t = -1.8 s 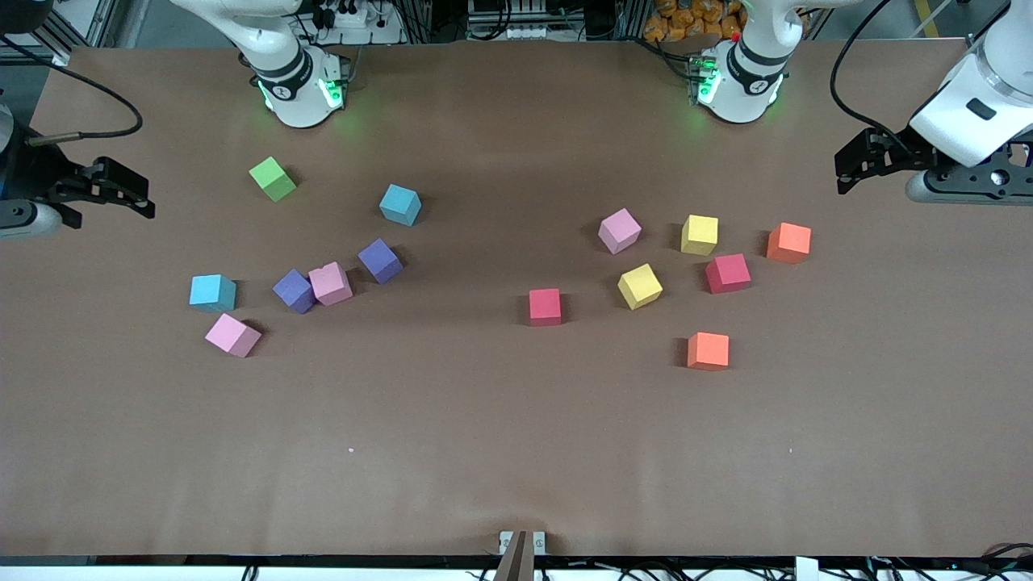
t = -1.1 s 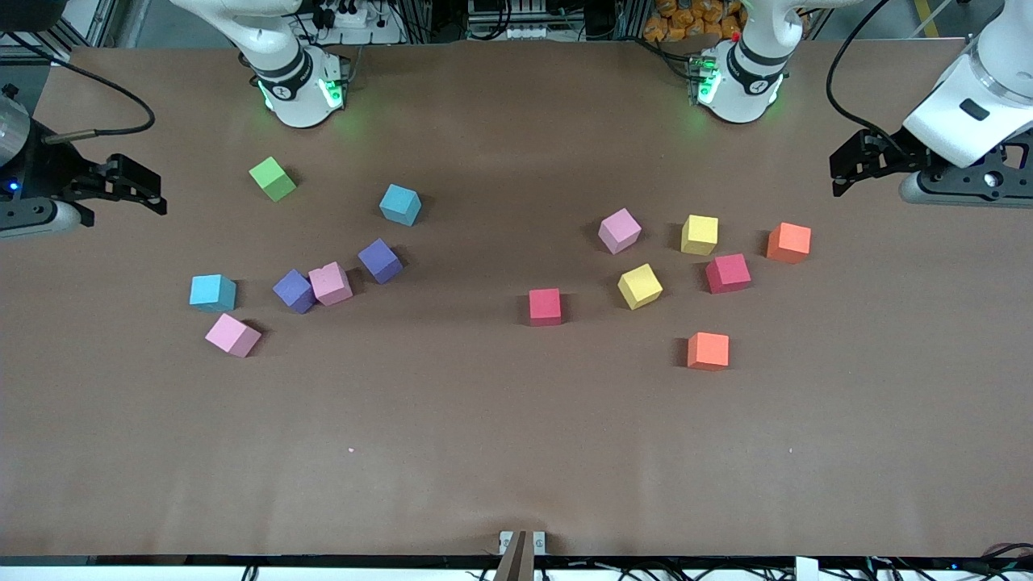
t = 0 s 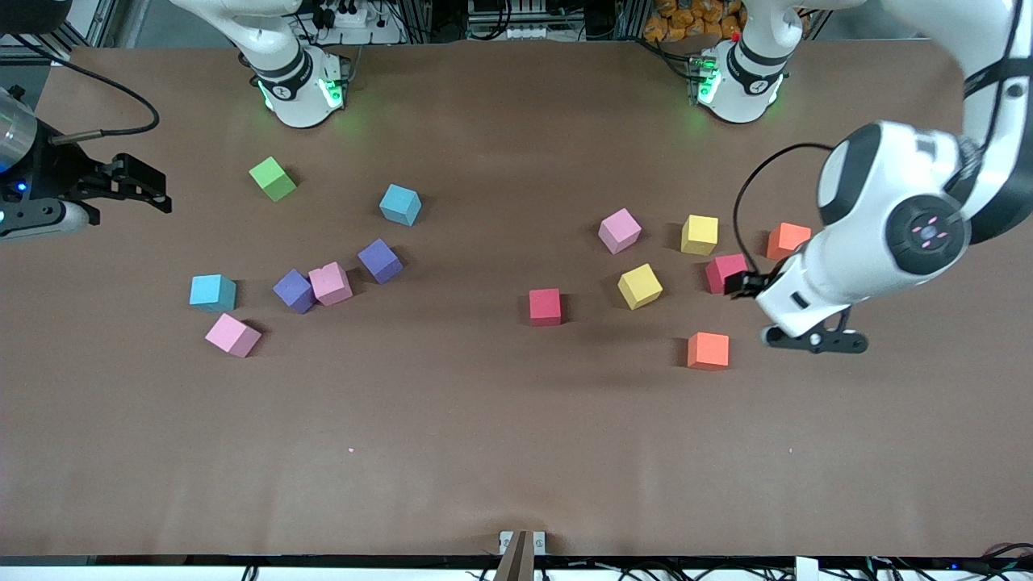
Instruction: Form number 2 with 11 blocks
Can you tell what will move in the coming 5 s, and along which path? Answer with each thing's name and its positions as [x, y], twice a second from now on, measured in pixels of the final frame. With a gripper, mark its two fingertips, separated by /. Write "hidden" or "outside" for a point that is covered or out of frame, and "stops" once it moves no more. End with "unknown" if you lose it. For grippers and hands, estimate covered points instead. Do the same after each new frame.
orange cube: [707, 350] [707, 350] [707, 350] [707, 350] [707, 350] [707, 350] [707, 350] [707, 350] [697, 328] [672, 287] [663, 270]
robot's left gripper: [733, 297]/[789, 301] [708, 335]/[758, 338] [695, 351]/[742, 354] [690, 355]/[735, 357] [682, 351]/[726, 353] [681, 350]/[724, 352] [686, 351]/[725, 353] [694, 354]/[721, 355] [683, 342]/[713, 341] [650, 291]/[680, 286] [644, 277]/[673, 271]
robot's right gripper: [102, 218]/[168, 207] [102, 218]/[168, 207] [102, 218]/[168, 207] [102, 218]/[168, 207] [104, 219]/[169, 208] [111, 222]/[175, 211] [148, 217]/[208, 207] [234, 219]/[289, 212] [306, 215]/[357, 204] [353, 228]/[397, 207] [360, 239]/[399, 217]

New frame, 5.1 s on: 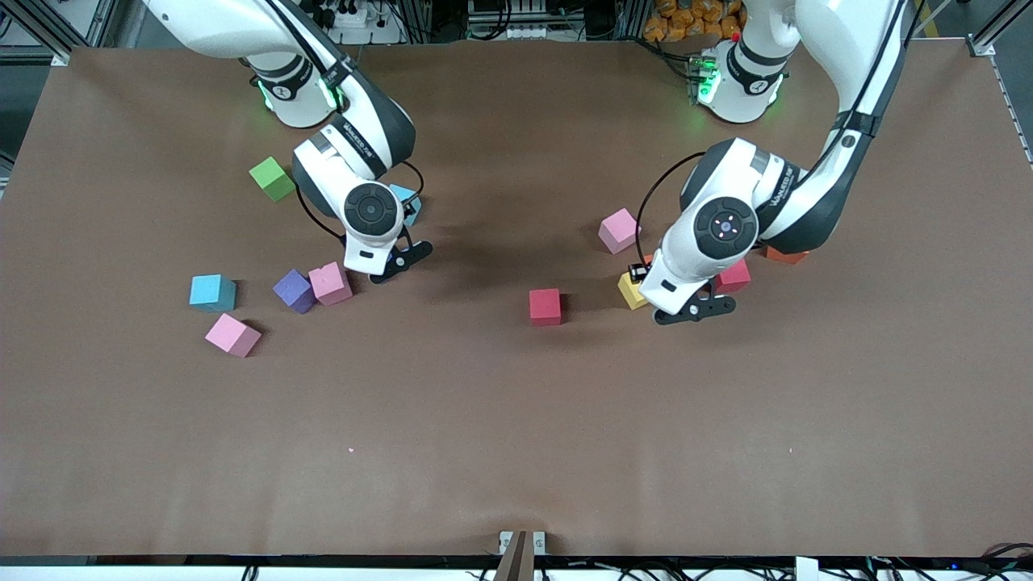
orange cube: [663, 270] [670, 276] [671, 278] [671, 279] [672, 279] [679, 282] [685, 285] stops
robot's left gripper: [644, 279]/[673, 273] [653, 284]/[681, 277] [655, 284]/[683, 277] [655, 285]/[683, 278] [655, 285]/[683, 278] [658, 287]/[686, 280] [666, 290]/[693, 282] [676, 292]/[703, 283] stops
robot's right gripper: [359, 239]/[397, 217] [353, 249]/[390, 228] [353, 260]/[390, 237] [353, 266]/[388, 242] [350, 268]/[383, 244] [353, 270]/[384, 248] [364, 267]/[385, 253] [368, 263]/[388, 251] [384, 247]/[407, 238] [439, 184]/[463, 182] [496, 131]/[519, 130]

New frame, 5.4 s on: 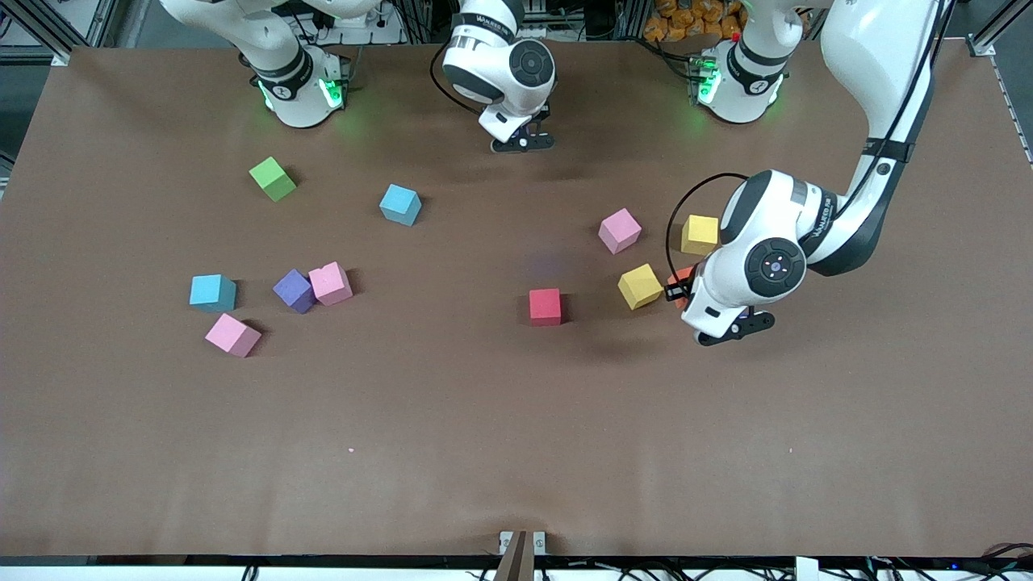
orange cube: [692, 287] [692, 287] [692, 287] [692, 287] [689, 286] [687, 285] [650, 259] [613, 232] [577, 206] [560, 188] [544, 171]
robot's left gripper: [675, 291]/[703, 283] [675, 291]/[702, 283] [674, 291]/[702, 283] [674, 291]/[702, 283] [672, 290]/[699, 281] [670, 289]/[697, 281] [661, 285]/[688, 275] [608, 249]/[632, 236] [567, 213]/[588, 197] [537, 179]/[552, 161] [529, 172]/[535, 149]
robot's right gripper: [500, 125]/[522, 123] [497, 140]/[518, 139] [493, 153]/[514, 152] [490, 158]/[511, 158] [475, 163]/[514, 165] [483, 163]/[524, 169] [424, 197]/[468, 213] [300, 232]/[347, 252] [179, 233]/[234, 243] [89, 220]/[149, 221] [81, 224]/[142, 219]

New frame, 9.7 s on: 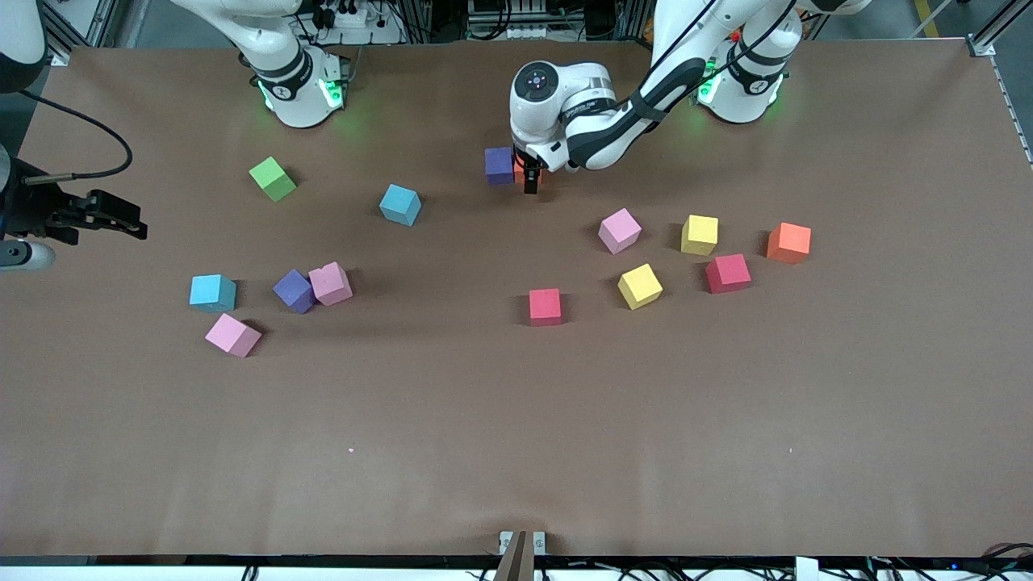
robot's left gripper: [531, 188]/[532, 152] [525, 182]/[527, 145] [519, 180]/[523, 143] [519, 205]/[525, 167] [517, 231]/[536, 196] [516, 260]/[549, 235] [526, 287]/[566, 273] [527, 305]/[568, 295] [519, 302]/[560, 294] [525, 310]/[566, 304] [534, 321]/[575, 315]
robot's right gripper: [80, 239]/[143, 233] [76, 239]/[140, 234] [79, 239]/[141, 235] [78, 240]/[140, 235] [78, 239]/[140, 235] [78, 239]/[141, 234] [80, 237]/[142, 232] [83, 234]/[145, 230] [88, 228]/[148, 227] [105, 227]/[163, 227] [114, 226]/[171, 227]

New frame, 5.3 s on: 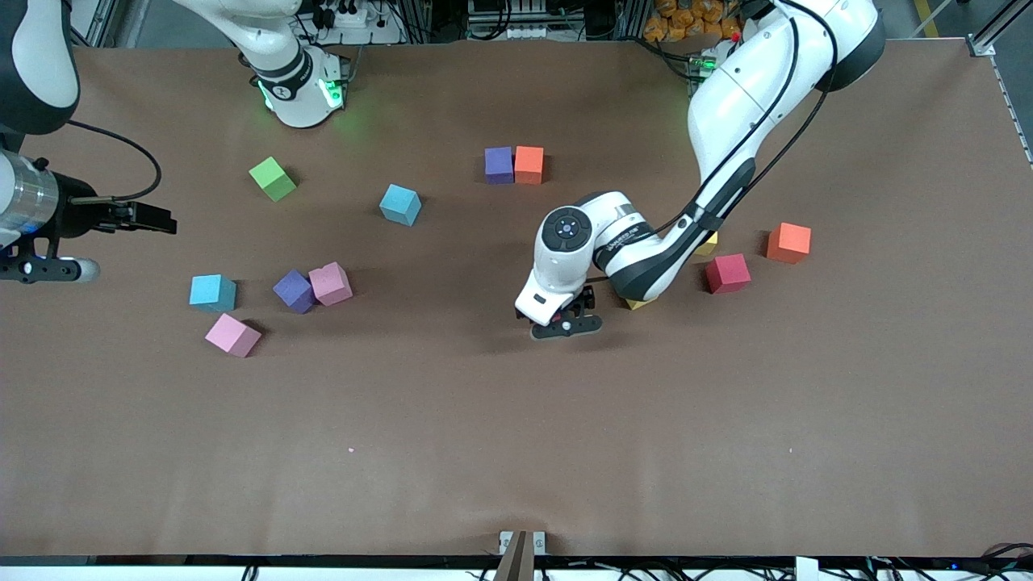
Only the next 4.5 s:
red cube: hidden hidden hidden hidden hidden hidden hidden [573, 221] [563, 191] [568, 174]
robot's left gripper: [532, 320]/[573, 313] [531, 320]/[573, 313] [529, 317]/[570, 310] [527, 315]/[568, 307] [536, 314]/[562, 307] [546, 309]/[570, 297] [554, 294]/[573, 274] [567, 245]/[580, 221] [560, 201]/[565, 177] [572, 187]/[569, 163]
robot's right gripper: [117, 226]/[173, 227] [124, 226]/[179, 228] [136, 229]/[190, 231] [176, 221]/[222, 232] [270, 212]/[311, 232] [336, 198]/[375, 218] [367, 201]/[404, 217] [378, 190]/[416, 202] stops

